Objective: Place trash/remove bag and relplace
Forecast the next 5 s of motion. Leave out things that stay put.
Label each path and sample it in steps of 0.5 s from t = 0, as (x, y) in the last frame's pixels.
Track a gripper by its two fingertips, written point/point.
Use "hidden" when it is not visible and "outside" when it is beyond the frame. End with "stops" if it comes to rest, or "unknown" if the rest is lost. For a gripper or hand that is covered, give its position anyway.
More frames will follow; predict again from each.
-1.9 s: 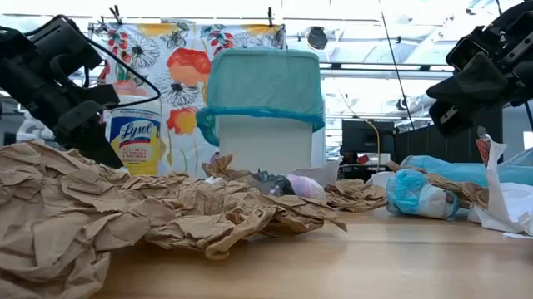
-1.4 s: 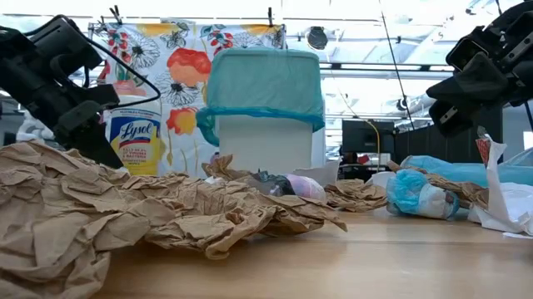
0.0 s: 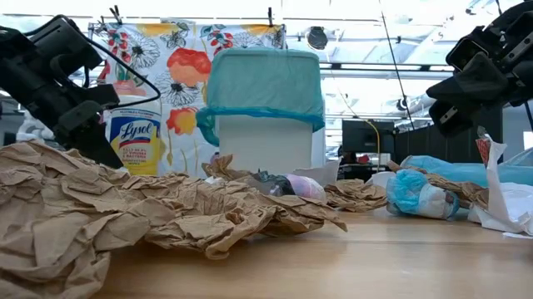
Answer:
small blue and pink wad: hidden hidden hidden hidden hidden hidden hidden hidden hidden (306, 167) (279, 52)
robot's right gripper: (426, 95)/(426, 95) (426, 95)/(426, 95) (422, 98)/(422, 98) (415, 101)/(415, 101) (411, 98)/(411, 98) (392, 53)/(392, 53) (366, 101)/(367, 102) (326, 142)/(333, 148) (308, 173)/(315, 178) (305, 186)/(305, 187) (277, 43)/(277, 43)

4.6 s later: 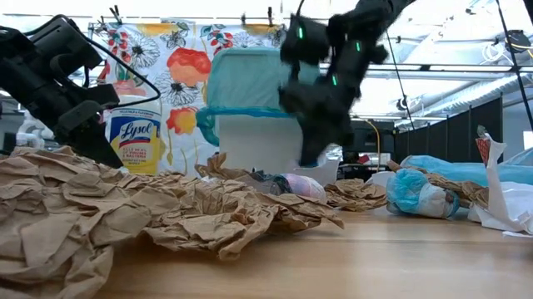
small blue and pink wad: (306, 167) (272, 23) (271, 18) hidden hidden hidden hidden hidden hidden hidden hidden
small pale pink wad: hidden hidden hidden hidden hidden hidden hidden hidden (243, 137) (255, 23) (277, 30)
robot's right gripper: (299, 166)/(299, 166) (272, 21)/(272, 21) (276, 34)/(277, 34) (276, 38)/(284, 45) (269, 4)/(275, 18) (252, 33)/(257, 45) (245, 153)/(252, 156) (239, 193)/(241, 193) (240, 130)/(240, 130) outside (281, 24)/(281, 24)

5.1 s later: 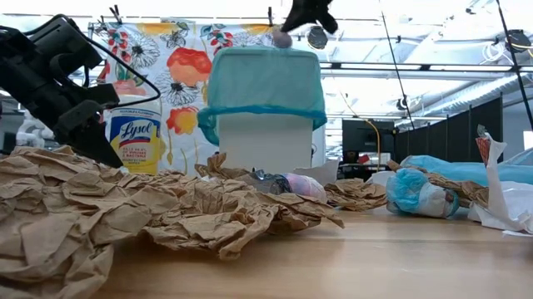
robot's left gripper: (119, 168)/(119, 168) (119, 168)/(119, 168) (118, 169)/(119, 168) (120, 164)/(120, 163) (136, 77)/(136, 76) (82, 53)/(82, 53) (54, 43)/(54, 43) (76, 45)/(76, 44) (90, 60)/(90, 59) (119, 75)/(119, 74) (155, 85)/(155, 85)
robot's right gripper: (283, 34)/(283, 34) (279, 44)/(286, 50) (315, 17)/(322, 27) outside/(354, 2) (279, 31)/(295, 42) (250, 122)/(265, 127) (270, 171)/(285, 172) (275, 198)/(277, 198) (271, 132)/(271, 132) (265, 22)/(265, 22) (277, 28)/(277, 28)

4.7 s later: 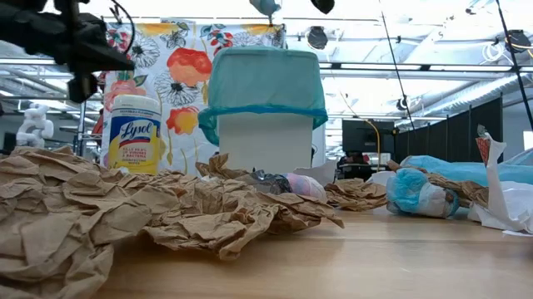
small light blue wad: (265, 4) (281, 48) hidden hidden hidden hidden hidden hidden hidden hidden hidden
robot's left gripper: (135, 70)/(135, 69) (161, 89)/(161, 89) (170, 62)/(170, 62) (134, 112)/(135, 110) (112, 188)/(125, 183) (108, 178)/(108, 178) (177, 73)/(178, 73) (229, 23)/(229, 22) (242, 44)/(246, 40) outside (205, 23)/(208, 10)
robot's right gripper: (265, 2)/(265, 2) (281, 48)/(283, 49) (286, 42)/(294, 49) (314, 52)/(322, 58) (323, 49)/(329, 56) (358, 22)/(363, 33) (365, 63)/(375, 71) (330, 90)/(349, 106) (335, 92)/(354, 107) (396, 126)/(409, 134) (426, 141)/(426, 147)

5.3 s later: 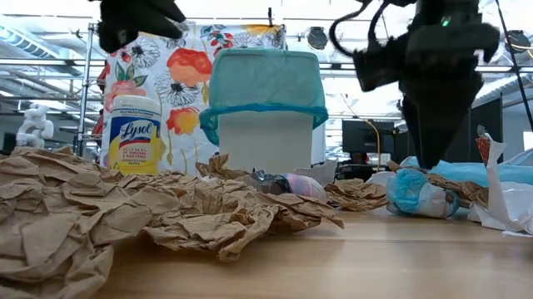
crumpled brown paper piece: (446, 187) (453, 194) (455, 199) (453, 202) (450, 205) (407, 103) (352, 1) (299, 2) hidden hidden hidden
blue and white plastic bundle: (421, 195) (422, 196) (419, 196) (413, 197) (408, 198) stops
robot's left gripper: (179, 35)/(182, 21) (165, 39)/(163, 26) (147, 67)/(143, 56) (136, 78)/(130, 67) (130, 85)/(124, 76) (131, 95)/(126, 87) (145, 97)/(142, 90) (147, 64)/(144, 54) (140, 58)/(137, 47) (138, 74)/(135, 65) (138, 73)/(135, 65)
robot's right gripper: (426, 168)/(424, 171) (411, 156)/(411, 156) (411, 120)/(412, 121) (445, 151)/(468, 159) (447, 218)/(455, 217) (408, 104)/(409, 104) outside (283, 12)/(283, 13) (266, 49)/(275, 55) (321, 21)/(332, 30) (364, 67)/(379, 74)

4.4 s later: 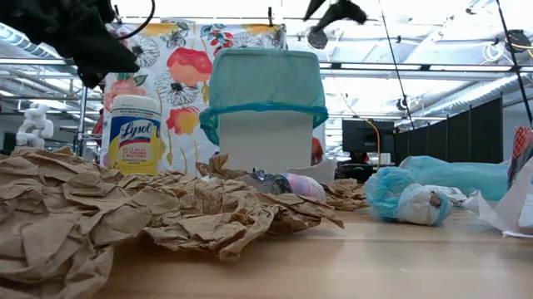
white paper scrap: hidden hidden hidden hidden hidden (400, 137) (339, 89) (278, 42) hidden hidden hidden
robot's left gripper: (138, 71)/(136, 62) (138, 73)/(136, 65) (134, 72)/(131, 63) (132, 74)/(129, 64) (133, 73)/(130, 63) (132, 75)/(130, 64) (134, 78)/(132, 68) (137, 79)/(135, 71) (127, 93)/(125, 86) (128, 93)/(126, 87) (125, 92)/(122, 85)
robot's right gripper: (306, 23)/(316, 32) (360, 47)/(373, 54) (387, 141)/(399, 144) (401, 162)/(398, 162) (406, 198)/(401, 198) (412, 113)/(412, 113) outside (278, 46)/(278, 46) (275, 42)/(285, 50) (337, 25)/(349, 32) (397, 108)/(414, 113)

